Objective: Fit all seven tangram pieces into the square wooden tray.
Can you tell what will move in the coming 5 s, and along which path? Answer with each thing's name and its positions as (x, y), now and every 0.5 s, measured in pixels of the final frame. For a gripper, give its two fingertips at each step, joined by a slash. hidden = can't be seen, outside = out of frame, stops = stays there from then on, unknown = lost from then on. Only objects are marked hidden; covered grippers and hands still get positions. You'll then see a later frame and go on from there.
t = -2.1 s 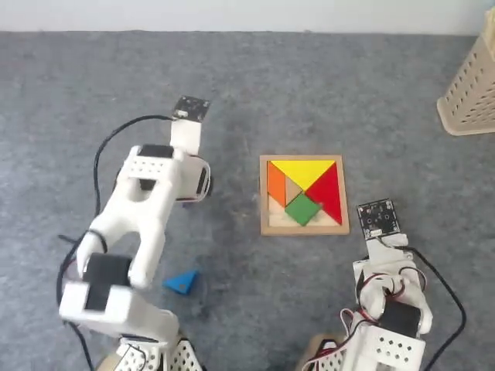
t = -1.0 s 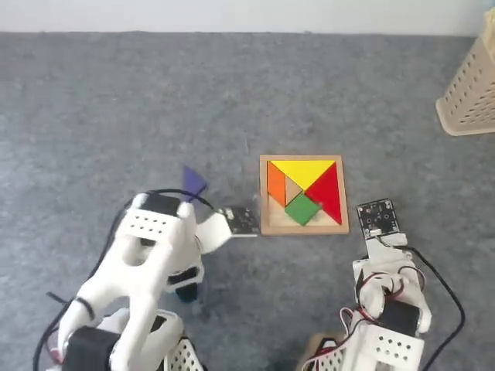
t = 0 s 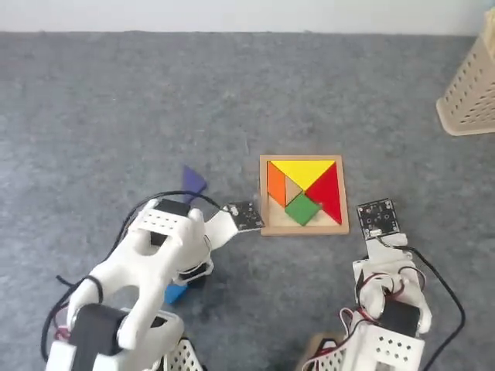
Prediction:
small blue triangle: (175, 291) (173, 292) (171, 293) (175, 282) (181, 267) (190, 240) (186, 239) stops
left gripper: (189, 280)/(196, 287) (176, 286)/(182, 293) (162, 292)/(168, 300) (162, 285)/(168, 293) (166, 275)/(171, 283) (173, 248)/(180, 256) (185, 222)/(193, 226) (183, 225)/(192, 227) (195, 236)/(205, 239) (193, 235)/(202, 238) (188, 237)/(197, 239)

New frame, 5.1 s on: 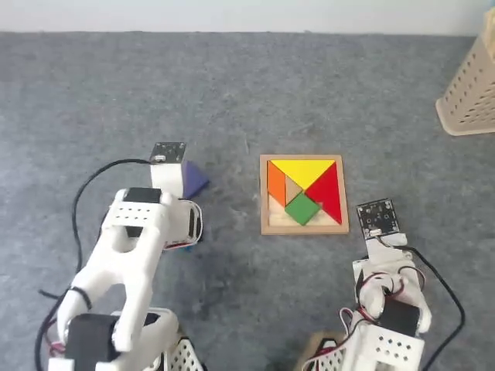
small blue triangle: (183, 239) (180, 238) (178, 237) (177, 237) hidden hidden hidden hidden (177, 230) (177, 230) hidden
left gripper: (186, 237)/(196, 239) (180, 230)/(189, 232) (174, 223)/(183, 226) (172, 231)/(179, 235) (176, 237)/(184, 242) (181, 243)/(188, 248) (186, 245)/(193, 251) (182, 237)/(189, 243) (185, 221)/(193, 227) (171, 223)/(180, 228) (172, 223)/(182, 231)

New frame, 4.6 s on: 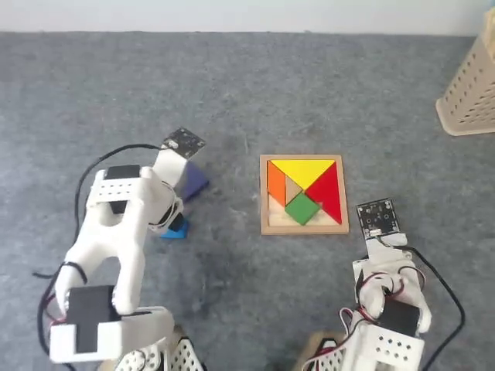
left gripper: (168, 224)/(176, 230) (173, 223)/(183, 231) (177, 222)/(190, 233) (199, 221)/(213, 233) (245, 218)/(260, 229) (257, 218)/(272, 229) (269, 221)/(284, 233) (280, 219)/(295, 232) (284, 221)/(298, 235) (278, 219)/(292, 233) (279, 218)/(293, 232)

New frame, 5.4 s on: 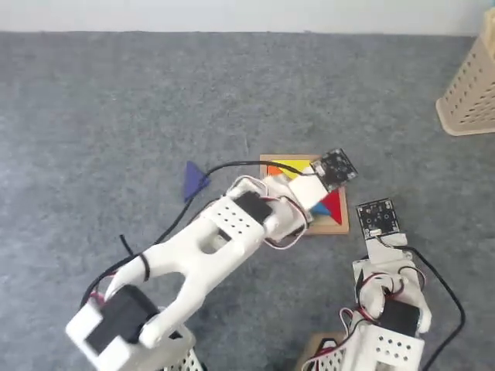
small blue triangle: (316, 207) hidden hidden hidden (316, 207) (319, 212) (323, 222) stops
left gripper: (286, 220)/(298, 231) (298, 218)/(311, 228) (310, 217)/(324, 226) (309, 206)/(322, 213) (298, 192)/(307, 196) (302, 199)/(310, 202) (305, 209)/(313, 214) (297, 225)/(304, 231) (294, 235)/(301, 241) stops

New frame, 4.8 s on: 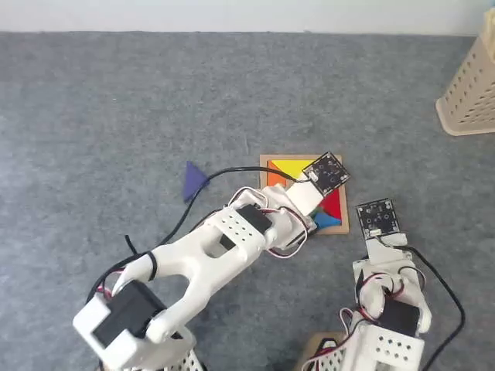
small blue triangle: (325, 220) (325, 221) (323, 219) (316, 217) stops
green square: (304, 207) hidden (303, 202) (296, 199) (294, 198) (296, 196) (300, 198) (301, 199) (300, 202) (299, 204) (296, 204)
left gripper: (293, 233)/(300, 240) (297, 235)/(304, 241) (293, 225)/(300, 231) (235, 199)/(244, 202) (235, 196)/(244, 199) (265, 196)/(273, 200) (276, 199)/(284, 204) (286, 183)/(294, 188) (290, 189)/(298, 193) (293, 191)/(300, 196) (287, 180)/(295, 185)

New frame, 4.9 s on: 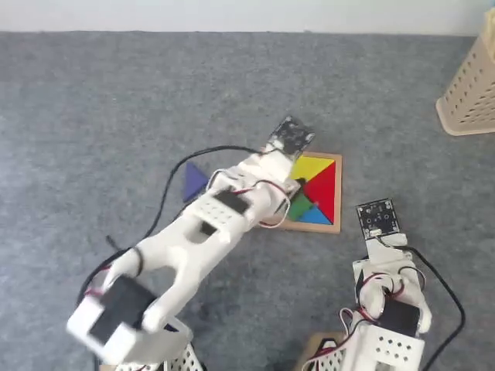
purple triangle: (195, 181) (195, 184) (196, 187) (195, 197) (195, 211) (194, 216) (194, 219) (196, 225) stops
left gripper: (295, 180)/(302, 185) (257, 181)/(265, 185) (219, 182)/(228, 185) (204, 192)/(213, 195) (204, 207)/(211, 213) (193, 205)/(200, 210) (185, 202)/(194, 203) (193, 211)/(202, 210) (198, 217)/(212, 215) (188, 220)/(236, 209) (183, 220)/(242, 215)

